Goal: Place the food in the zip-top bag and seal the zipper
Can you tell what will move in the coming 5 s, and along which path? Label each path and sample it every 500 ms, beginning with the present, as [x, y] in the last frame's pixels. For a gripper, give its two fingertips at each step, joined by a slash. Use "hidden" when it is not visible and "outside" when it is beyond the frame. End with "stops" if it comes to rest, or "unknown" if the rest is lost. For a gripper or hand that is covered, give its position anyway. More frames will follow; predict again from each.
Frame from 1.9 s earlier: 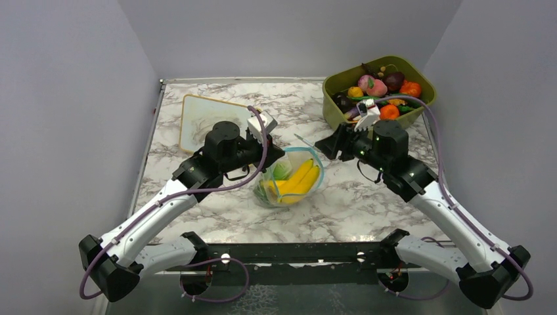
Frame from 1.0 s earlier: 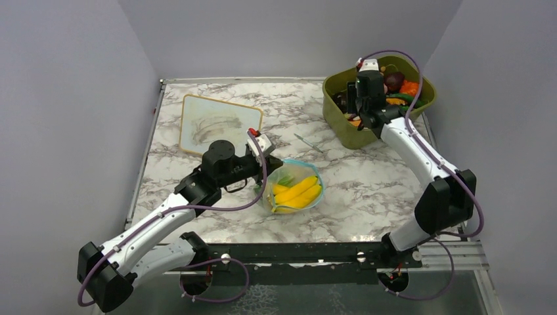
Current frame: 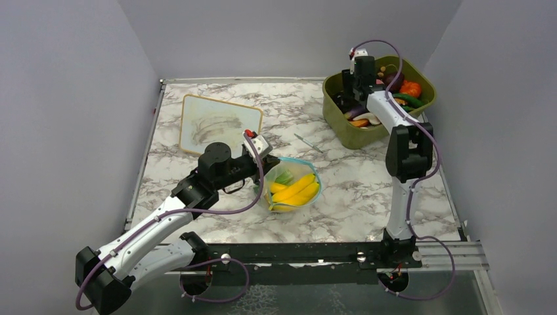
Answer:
green leafy vegetable: [282, 179] [282, 179] [282, 179] [281, 178] [281, 178] [280, 178] [281, 176] [282, 175] [278, 176] [272, 180] [267, 183]
round yellow-orange fruit: hidden hidden hidden hidden hidden [356, 114] [341, 135] [325, 156] [297, 175] [287, 172] [283, 171]
robot's right gripper: [348, 90]/[362, 88] [349, 91]/[363, 89] [351, 90]/[361, 89] [353, 87]/[364, 86] [359, 91]/[370, 91] [356, 107]/[366, 107] [340, 141]/[346, 138] [332, 152]/[336, 147] [300, 172]/[303, 163] [289, 177]/[291, 165] [279, 179]/[282, 166]

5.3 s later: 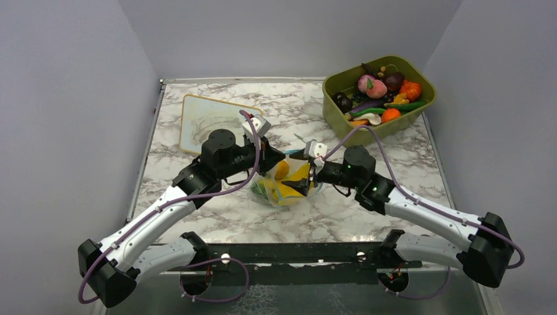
robot's left gripper: [285, 154]/[285, 154] [281, 153]/[281, 153] [279, 154]/[279, 154] [277, 156]/[277, 157] [277, 157]/[277, 157] [276, 156]/[276, 156] stops
robot's right gripper: [282, 181]/[288, 157] [291, 171]/[301, 148] [305, 126]/[328, 113] [342, 103]/[361, 98] [367, 96]/[388, 94] [363, 92]/[386, 85] [366, 93]/[387, 85] [368, 94]/[384, 86] [369, 90]/[387, 85] [356, 87]/[377, 85] [340, 116]/[358, 113]

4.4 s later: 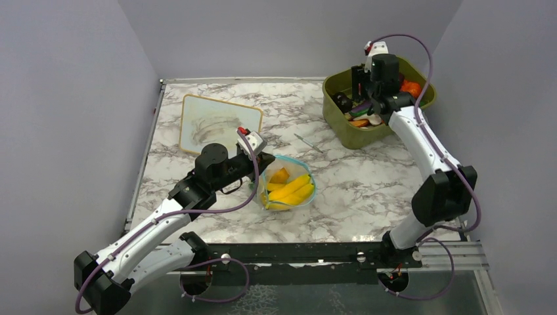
clear zip-top bag with blue zipper: [286, 184] [286, 184] [286, 184] [286, 184] [283, 183] [280, 182] [278, 182] [277, 183] stops
yellow bananas: [291, 191] [291, 191] [291, 191] [290, 192] [287, 192] [285, 190] [284, 191] [283, 192] [283, 194] stops
pink peach with leaf: hidden hidden [313, 150] [300, 162] [282, 181] [274, 184] [271, 187] [269, 190] [269, 193] stops
robot's right gripper: [357, 87]/[378, 85] [342, 113]/[360, 110] [319, 145]/[331, 139] [299, 166]/[306, 156] [278, 191]/[286, 179] [271, 193]/[280, 179] [270, 193]/[282, 177] [273, 189]/[276, 185] [274, 181]/[278, 179] [278, 165]/[285, 157] [295, 121]/[306, 114]

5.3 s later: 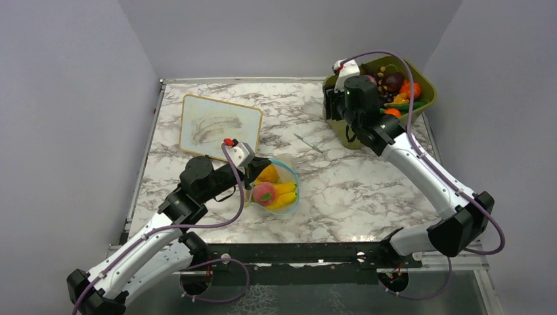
clear zip-top bag with blue zipper: [273, 186] [273, 186] [272, 186] [272, 186] [272, 186] [272, 186] [272, 186] [272, 186] [273, 186] [273, 186] [282, 173]
yellow bananas: [278, 196] [278, 197] [278, 197] [278, 197] [278, 197] [278, 197] [278, 197] [278, 197] [278, 197] [278, 197] [292, 180]
round yellow-orange fruit: [268, 175] [267, 175] [267, 175] [267, 175] [267, 175] [267, 175] [267, 175] [267, 175] [268, 175] [269, 176] [274, 165]
pink peach with leaf: [265, 194] [263, 194] [263, 194] [263, 194] [263, 194] [263, 194] [263, 194] [263, 194] [263, 194] [263, 195] [276, 182]
small knobbly orange food piece: [400, 99] hidden hidden hidden hidden hidden hidden hidden hidden [363, 114] [328, 133]
robot's left gripper: [270, 160]/[270, 160] [270, 159]/[270, 159] [269, 160]/[269, 160] [270, 160]/[270, 160] [270, 160]/[270, 160] [270, 160]/[270, 160] [269, 160]/[270, 160] [269, 160]/[270, 160] [268, 159]/[268, 159] [270, 158]/[270, 158] [275, 144]/[275, 144]
robot's right gripper: [326, 102]/[338, 99] [369, 85]/[384, 85] [394, 88]/[407, 91] [398, 92]/[411, 96] [395, 95]/[407, 99] [397, 95]/[405, 97] [399, 93]/[406, 95] [405, 89]/[412, 90] [399, 79]/[406, 81] [368, 94]/[376, 95] [322, 117]/[328, 116]

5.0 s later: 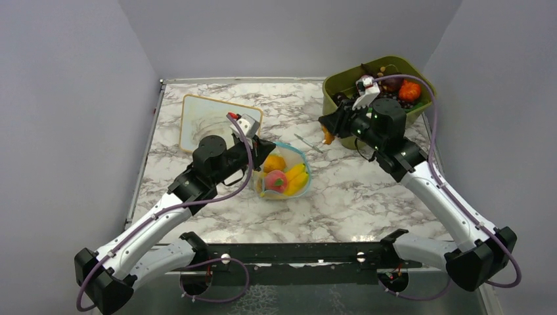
small knobbly orange food piece: [327, 133] [307, 154] [290, 164] [276, 172] [266, 176] [262, 177] [265, 174] [269, 171] stops
robot's left gripper: [275, 143]/[275, 143] [277, 140]/[277, 140] [277, 140]/[277, 140] [273, 142]/[273, 142] [271, 141]/[272, 141] [271, 141]/[271, 141] [270, 141]/[270, 141] [274, 139]/[274, 139] [273, 135]/[284, 144] [267, 168]/[274, 184] [267, 180]/[271, 188]
robot's right gripper: [321, 117]/[327, 116] [294, 146]/[298, 143] [273, 162]/[277, 159] [268, 153]/[273, 152] [268, 156]/[280, 148] [288, 160]/[299, 148] [297, 169]/[308, 161] [310, 179]/[313, 179] [303, 178]/[304, 179] [306, 174]/[306, 174] [305, 170]/[305, 170]

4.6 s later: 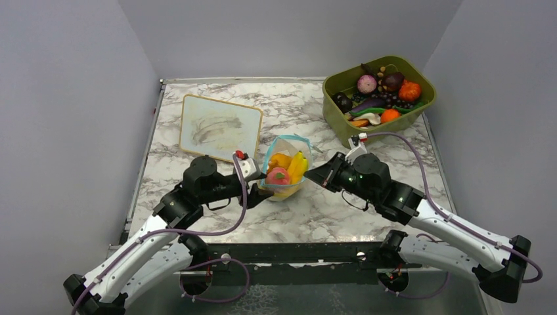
clear zip-top bag with blue zipper: [285, 168] [285, 168] [285, 167] [286, 169] [288, 171] [288, 174] [288, 177] [288, 181] stops
yellow bananas: [294, 171] [294, 169] [293, 168] [295, 174] [297, 181] [295, 183] [292, 184] [290, 186] stops
round yellow-orange fruit: [279, 163] [279, 162] [278, 162] [282, 163] [286, 165] [286, 167] [286, 169] stops
robot's left gripper: [268, 176]/[274, 192] [266, 178]/[271, 189] [262, 174]/[269, 191] [263, 179]/[267, 188] [264, 182]/[265, 183] [265, 184]/[265, 184] [264, 184]/[264, 184] [259, 172]/[259, 172] [272, 174]/[272, 174] stops
robot's right gripper: [306, 173]/[306, 173] [305, 170]/[306, 170] [306, 168]/[306, 169] [303, 167]/[304, 168] [309, 159]/[321, 160] [308, 154]/[323, 146] [306, 159]/[315, 153] [328, 151]/[329, 151] [328, 159]/[341, 151] [301, 175]/[309, 150] [282, 183]/[284, 151]

